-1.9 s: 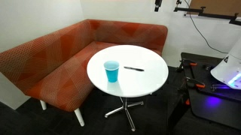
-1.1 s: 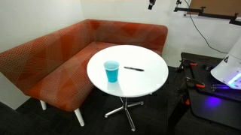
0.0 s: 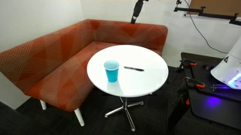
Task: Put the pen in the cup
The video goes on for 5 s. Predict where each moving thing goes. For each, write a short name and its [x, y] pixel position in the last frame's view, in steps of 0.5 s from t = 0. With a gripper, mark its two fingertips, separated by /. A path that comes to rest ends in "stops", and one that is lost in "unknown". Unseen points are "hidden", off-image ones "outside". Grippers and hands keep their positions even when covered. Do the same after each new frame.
gripper: [132, 20]/[132, 24] [135, 30]/[136, 34] [135, 33]/[136, 37] [137, 42]/[137, 47] [136, 49]/[136, 55] [132, 55]/[132, 62] [134, 58]/[133, 65] [134, 59]/[133, 65] [134, 60]/[132, 67] [133, 62]/[131, 68] [134, 63]/[132, 69]

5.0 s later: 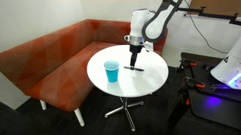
black pen: [134, 69] [134, 69] [134, 69] [134, 69] [134, 69] [134, 69] [133, 66] [132, 60] [129, 55] [125, 51] [122, 47]
gripper: [134, 63]/[132, 69] [134, 64]/[133, 70] [134, 64]/[132, 70] [133, 65]/[132, 70] [133, 67]/[132, 70] [132, 68]/[132, 69] [132, 67]/[132, 67] [130, 59]/[130, 60] [128, 52]/[128, 53] [124, 49]/[123, 49] [121, 46]/[121, 47]

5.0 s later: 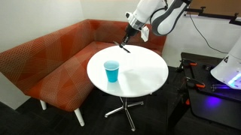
black pen: [122, 47] [118, 46] [113, 40] [111, 38] [113, 43] [112, 44] [111, 42] [109, 39] [109, 39] [108, 40] [108, 42]
gripper: [121, 46]/[121, 47] [117, 45]/[117, 45] [111, 39]/[111, 40] [109, 37]/[109, 38] [111, 42]/[111, 43] [111, 44]/[112, 44] [110, 41]/[110, 42] [108, 37]/[108, 38] [108, 37]/[108, 38] [108, 41]/[108, 41] [107, 41]/[108, 42]

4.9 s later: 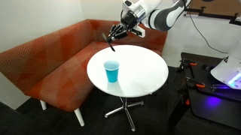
black pen: [108, 42] [108, 44] [107, 45] [106, 44] [106, 42] [106, 41] [103, 34] [101, 25] [99, 16] [99, 12] [100, 14]
gripper: [107, 41]/[108, 42] [107, 43]/[108, 44] [106, 45]/[107, 46] [105, 45]/[106, 45] [105, 42]/[106, 43] [105, 41]/[107, 42] [102, 32]/[103, 33] [100, 26]/[101, 27] [99, 17]/[100, 18] [99, 10]/[100, 10] [99, 16]/[99, 17]

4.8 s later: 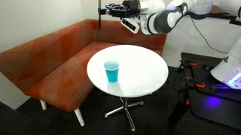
black pen: [100, 12] [100, 18] [99, 23] [100, 26] [101, 29] [102, 32] [109, 37] [117, 42] [122, 41] [127, 41] [129, 41]
gripper: [99, 11]/[100, 12] [99, 21]/[100, 22] [99, 23]/[99, 23] [98, 26]/[98, 26] [99, 28]/[99, 29] [102, 31]/[102, 32] [108, 37]/[108, 38] [117, 40]/[116, 41] [124, 40]/[124, 41] [128, 41]/[128, 41] [128, 41]/[128, 42]

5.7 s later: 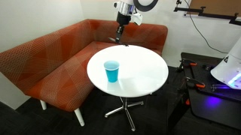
black pen: [118, 42] [112, 41] [113, 41] [118, 42] [124, 43] stops
gripper: [117, 41]/[117, 42] [110, 40]/[109, 40] [113, 39]/[113, 40] [119, 43]/[119, 43] [123, 43]/[122, 43] stops

